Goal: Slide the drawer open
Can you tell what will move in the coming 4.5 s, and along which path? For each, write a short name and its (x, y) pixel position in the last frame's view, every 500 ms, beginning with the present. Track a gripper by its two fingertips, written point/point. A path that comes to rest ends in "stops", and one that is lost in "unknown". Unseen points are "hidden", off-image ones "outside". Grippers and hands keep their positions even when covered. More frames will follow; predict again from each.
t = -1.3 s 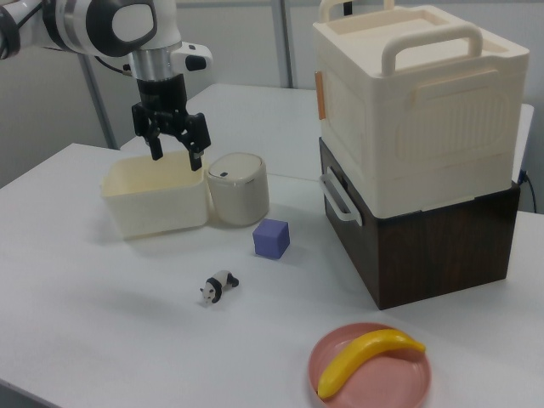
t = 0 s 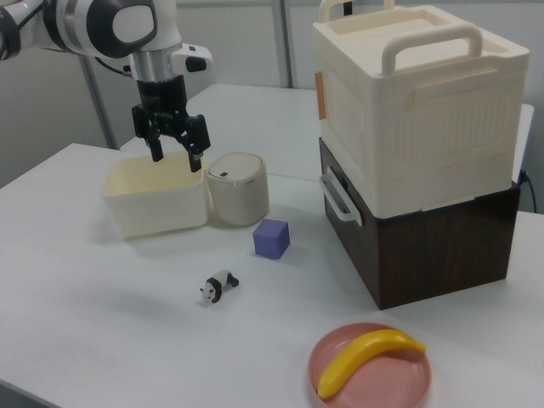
dark wooden drawer with white handle: (394, 196) (394, 196) (394, 196) (394, 196) (383, 198) (371, 201) (358, 204) (351, 206) stops
gripper: (197, 171)/(163, 162) (197, 178)/(168, 170) (270, 184)/(235, 188) (308, 194)/(278, 206) (338, 196)/(309, 210) (340, 200)/(312, 214) (307, 206)/(277, 218) (256, 201)/(226, 211) (218, 189)/(184, 195) (192, 180)/(160, 175)

